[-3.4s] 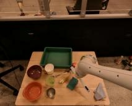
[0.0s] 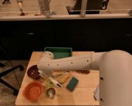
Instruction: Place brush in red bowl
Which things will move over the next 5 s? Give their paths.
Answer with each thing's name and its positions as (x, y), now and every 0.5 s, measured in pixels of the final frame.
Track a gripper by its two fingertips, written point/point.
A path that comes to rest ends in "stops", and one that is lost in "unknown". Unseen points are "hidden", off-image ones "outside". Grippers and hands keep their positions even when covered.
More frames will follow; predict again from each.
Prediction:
white dish brush: (51, 79) (49, 79) (46, 80) (46, 80) (45, 80) (42, 80) (40, 81) (38, 81) (37, 82) (37, 82) (36, 83)
robot's right gripper: (47, 78)/(48, 78) (46, 79)/(46, 78) (43, 80)/(44, 79) (44, 80)/(44, 79) (42, 80)/(43, 79) (40, 80)/(40, 79) (37, 81)/(37, 80) (35, 82)/(35, 81) (34, 83)/(35, 82) (34, 84)/(34, 83) (33, 85)/(33, 84)

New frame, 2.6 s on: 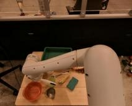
white dish brush: (41, 80) (39, 81) (38, 81) (37, 82) (37, 83) (36, 83) (35, 85) (35, 87) stops
robot's right gripper: (39, 81)/(40, 80) (37, 81)/(37, 81) (35, 82)/(35, 81) (34, 83)/(34, 82) (34, 84)/(34, 83) (33, 85)/(33, 84) (32, 87)/(33, 86) (32, 89)/(32, 89) (33, 90)/(33, 89) (33, 91)/(33, 89) (32, 94)/(34, 86)

